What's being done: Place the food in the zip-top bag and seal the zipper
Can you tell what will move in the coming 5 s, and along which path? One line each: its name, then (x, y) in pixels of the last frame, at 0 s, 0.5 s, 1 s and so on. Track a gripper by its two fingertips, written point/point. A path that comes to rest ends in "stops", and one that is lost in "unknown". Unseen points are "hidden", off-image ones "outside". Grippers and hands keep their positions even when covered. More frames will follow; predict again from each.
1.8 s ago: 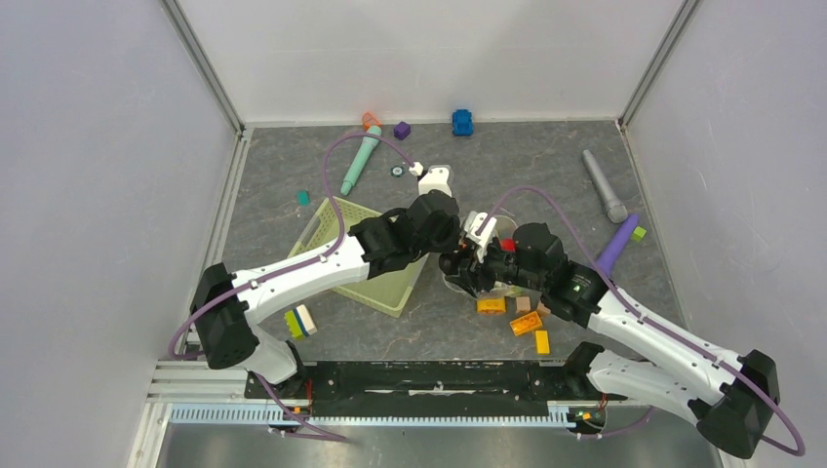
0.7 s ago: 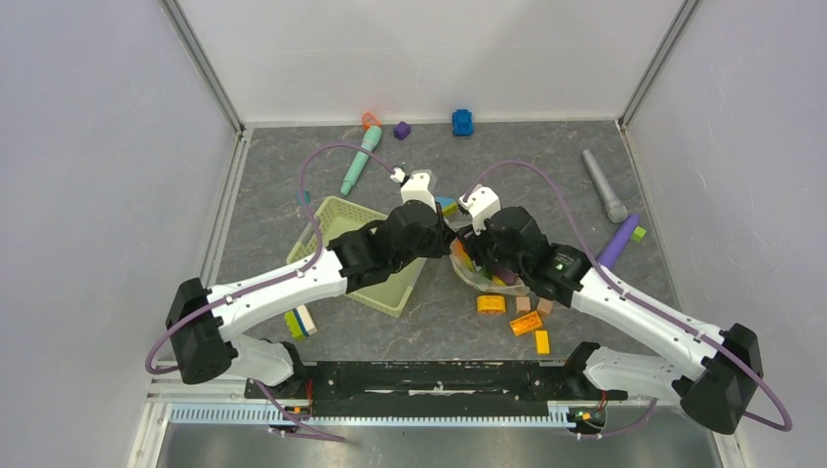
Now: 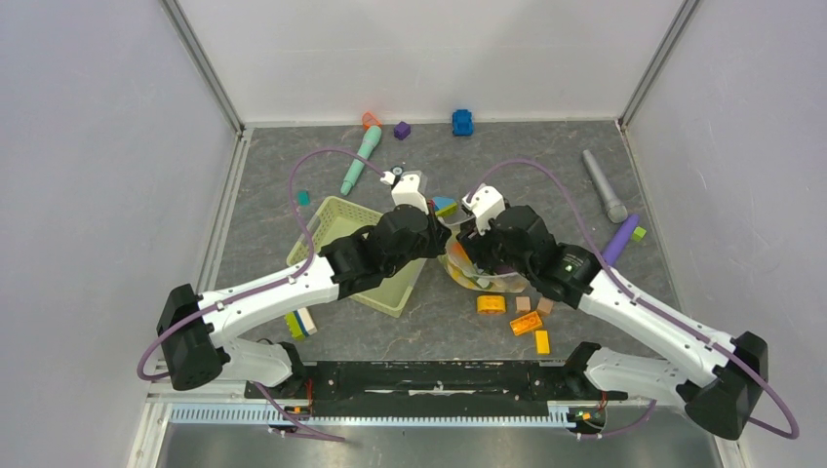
robot's left gripper: (449, 230)/(449, 230) (447, 229)/(447, 229) (439, 227)/(457, 227) (392, 206)/(425, 226) (420, 214)/(436, 244) (445, 213)/(450, 233) (451, 226)/(451, 226) (447, 229)/(447, 229) (446, 231)/(446, 231) stops
robot's right gripper: (466, 247)/(490, 228) (483, 233)/(515, 210) (511, 219)/(512, 219) (513, 214)/(513, 214) (508, 215)/(508, 215) (508, 216)/(508, 216) (508, 215)/(508, 215) (490, 221)/(504, 208) (453, 230)/(459, 204) (436, 236)/(437, 216) (433, 228)/(433, 223)

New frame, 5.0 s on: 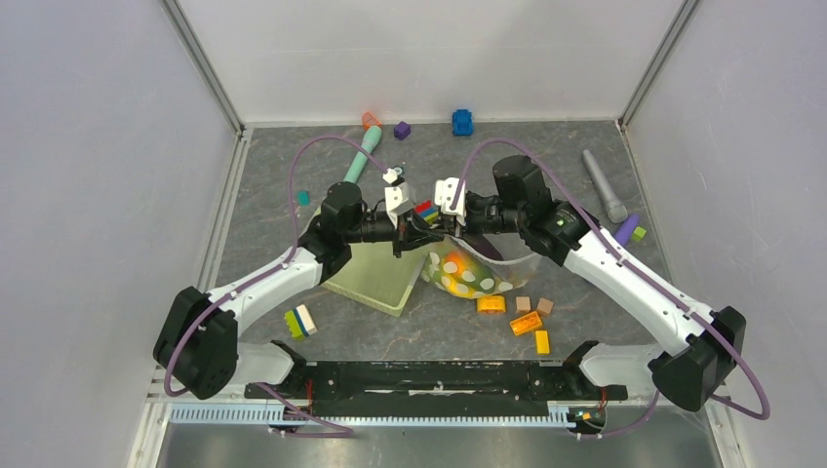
clear polka-dot zip-top bag: (481, 264) (480, 265) (478, 266) (475, 265) (473, 263) (471, 261) (470, 262) (470, 262) (474, 252) (487, 236) (517, 207)
dark purple toy eggplant: (482, 249) (481, 252) (480, 253) (477, 253) (474, 250) (472, 248) (472, 248) (472, 249) (474, 238) (486, 221) (516, 191)
orange and green toy food: (461, 273) (460, 274) (460, 276) (460, 275) (460, 273) (459, 271) (459, 273) (459, 273) (465, 264) (481, 248) (515, 221)
robot's left gripper: (444, 237)/(444, 237) (443, 240)/(443, 240) (440, 245)/(440, 245) (437, 244)/(437, 244) (435, 243)/(435, 243) (431, 244)/(431, 244) (429, 244)/(429, 244) (429, 244)/(429, 244) (428, 228)/(430, 232) (424, 189)/(447, 214) (375, 188)/(409, 199)
robot's right gripper: (433, 228)/(433, 224) (432, 231)/(432, 228) (438, 233)/(438, 231) (456, 230)/(456, 228) (471, 227)/(472, 225) (493, 224)/(494, 223) (516, 226)/(518, 225) (538, 228)/(539, 227) (547, 224)/(549, 223) (557, 202)/(558, 201) (581, 156)/(583, 156)

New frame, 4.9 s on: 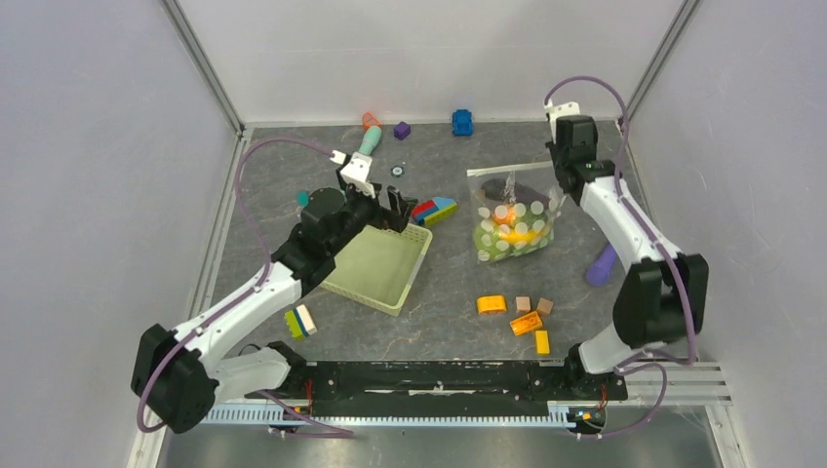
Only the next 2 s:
clear polka-dot zip-top bag: (514, 211) (543, 181) stops
dark purple toy eggplant: (513, 194) (543, 164) stops
orange and green toy food: (512, 225) (539, 191) (545, 187) stops
robot's left gripper: (383, 185)/(416, 198) (340, 210)/(377, 211) (321, 226)/(358, 222) (314, 230)/(351, 223) (309, 236)/(345, 227)
robot's right gripper: (577, 166)/(578, 166) (603, 142)/(605, 142) (589, 142)/(625, 139) (607, 158)/(649, 167) (596, 244)/(634, 260)

